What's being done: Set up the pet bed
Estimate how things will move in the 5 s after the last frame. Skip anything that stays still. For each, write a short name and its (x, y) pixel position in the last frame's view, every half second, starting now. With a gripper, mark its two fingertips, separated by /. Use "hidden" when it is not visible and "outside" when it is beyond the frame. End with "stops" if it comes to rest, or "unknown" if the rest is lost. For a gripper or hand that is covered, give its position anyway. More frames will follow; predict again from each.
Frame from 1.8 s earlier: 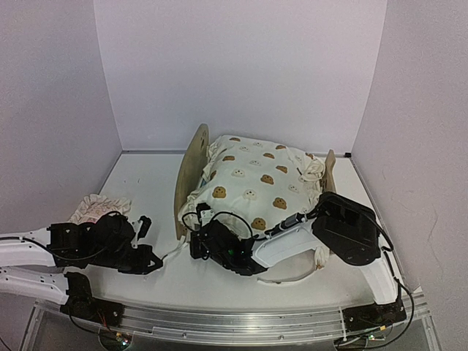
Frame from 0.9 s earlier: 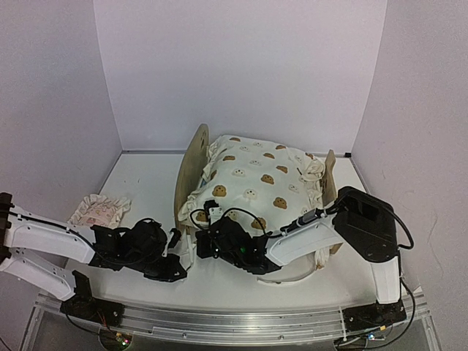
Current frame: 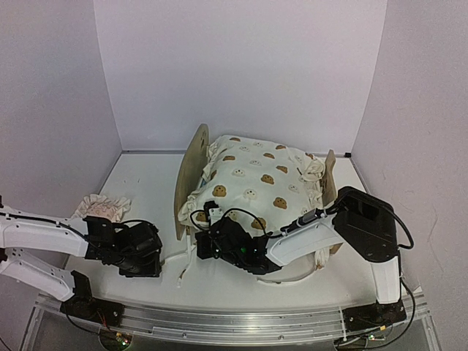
robot's left gripper: (144, 270)/(160, 270) (143, 273)/(154, 273) (148, 269)/(149, 269) (157, 261)/(157, 261) (179, 248)/(179, 248) (193, 237)/(193, 237) (196, 236)/(196, 236) (190, 238)/(190, 238) (186, 238)/(186, 238) (183, 235)/(183, 235) (181, 233)/(181, 233)
robot's right gripper: (198, 235)/(198, 235) (198, 237)/(198, 237) (198, 238)/(198, 238) (197, 239)/(197, 239) (194, 242)/(194, 242) (196, 244)/(196, 244) (199, 249)/(206, 245) (209, 242)/(213, 240) (207, 238)/(209, 237) (199, 235)/(200, 234) (197, 236)/(199, 234)

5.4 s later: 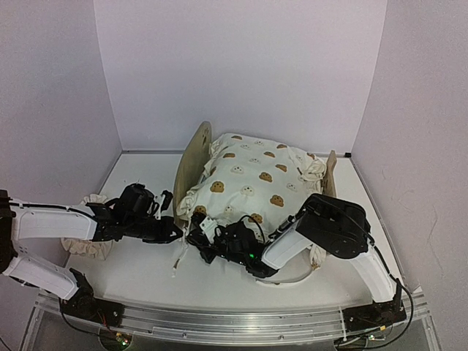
robot's left gripper: (182, 234)/(182, 234) (182, 236)/(182, 236) (183, 235)/(183, 235) (184, 234)/(184, 234) (185, 234)/(185, 234) (186, 235)/(186, 235) (185, 234)/(186, 234) (168, 230)/(181, 227) (161, 240)/(174, 239) (165, 254)/(178, 256) (170, 254)/(182, 256)
robot's right gripper: (189, 237)/(192, 233) (184, 235)/(188, 229) (184, 235)/(188, 230) (182, 233)/(186, 228) (179, 230)/(185, 223) (180, 227)/(183, 223) (182, 224)/(182, 224) (190, 229)/(190, 229) stops

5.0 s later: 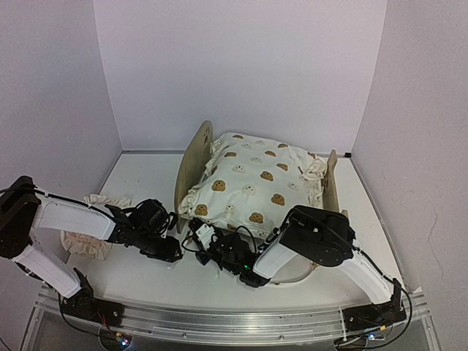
robot's left gripper: (169, 254)/(182, 256) (178, 253)/(179, 253) (175, 251)/(175, 251) (168, 249)/(168, 249) (163, 244)/(163, 244) (159, 222)/(159, 222) (162, 212)/(162, 212) (166, 216)/(166, 216) (158, 225)/(158, 225) (135, 214)/(159, 209) (146, 180)/(171, 176)
robot's right gripper: (191, 233)/(191, 233) (191, 233)/(191, 233) (195, 235)/(195, 235) (202, 235)/(202, 235) (208, 234)/(208, 234) (220, 223)/(220, 223) (238, 213)/(238, 213) (249, 218)/(249, 218) (230, 244)/(230, 244) (229, 260)/(245, 242) (278, 218)/(311, 200)

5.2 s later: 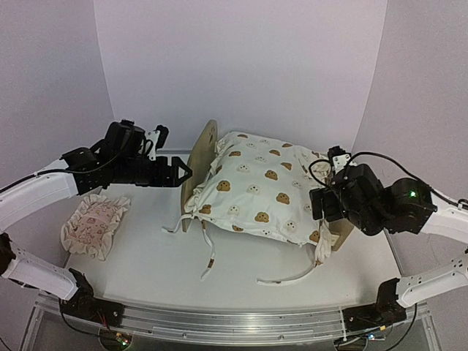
wooden pet bed frame: (263, 192) (263, 192) (261, 193) (249, 195) (223, 200) (213, 202) stops
cream bear-print mattress with ties: (261, 187) (261, 187) (260, 188) (246, 190) (220, 197) (209, 199) stops
robot's left gripper: (167, 175)/(191, 174) (187, 175)/(204, 177) (191, 176)/(194, 177) (176, 180)/(179, 180) (136, 194)/(139, 194) (126, 192)/(143, 193) (125, 161)/(158, 160) (167, 141)/(200, 146) (221, 177)/(249, 192) (216, 194)/(242, 210) (215, 195)/(238, 208)
robot's right gripper: (311, 195)/(344, 186) (342, 214)/(370, 218) (347, 231)/(356, 232) (336, 234)/(339, 235) (307, 240)/(311, 240) (299, 242)/(305, 242) (302, 222)/(327, 215) (287, 217)/(304, 212) (278, 259)/(289, 255) (264, 263)/(272, 260) (274, 256)/(274, 256)

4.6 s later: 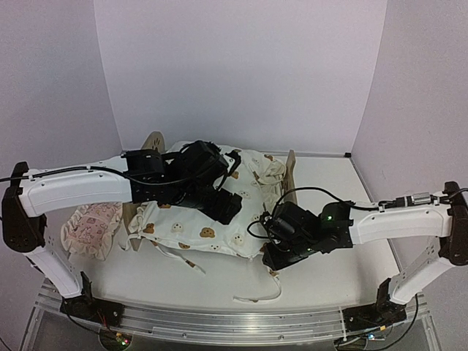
robot's left gripper: (214, 195)/(240, 210) (217, 195)/(239, 208) (229, 198)/(249, 213) (232, 208)/(251, 225) (232, 209)/(251, 227) (245, 217)/(263, 240) (255, 235)/(267, 263) (255, 235)/(264, 259) (264, 237)/(267, 244) (266, 231)/(268, 239) (267, 226)/(269, 233)
robot's right gripper: (264, 262)/(271, 259) (279, 249)/(279, 249) (291, 211)/(291, 211) (295, 192)/(295, 192) (289, 203)/(299, 200) (289, 198)/(307, 192) (305, 215)/(329, 209) (301, 230)/(318, 227) (307, 227)/(309, 227) (309, 230)/(312, 230) (312, 222)/(315, 222)

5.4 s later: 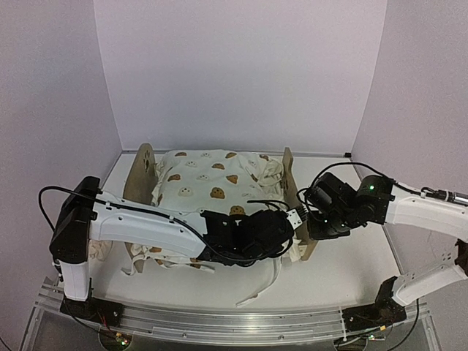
wooden pet bed frame: (215, 208) (213, 209) (211, 205) (207, 206) (205, 206) (205, 206) (205, 206) (205, 206) (206, 205) stops
cream bear-print mattress with ties: (214, 206) (212, 206) (210, 198) stops
robot's left gripper: (270, 223)/(273, 229) (273, 223)/(277, 228) (273, 206)/(278, 210) (269, 196)/(275, 202) (264, 200)/(280, 214) (258, 196)/(287, 222) (254, 237)/(272, 259) (259, 269)/(273, 287) (272, 255)/(289, 272) (280, 242)/(295, 255) (285, 237)/(297, 245)
robot's right gripper: (312, 230)/(315, 230) (308, 236)/(311, 235) (308, 219)/(312, 219) (307, 207)/(310, 206) stops

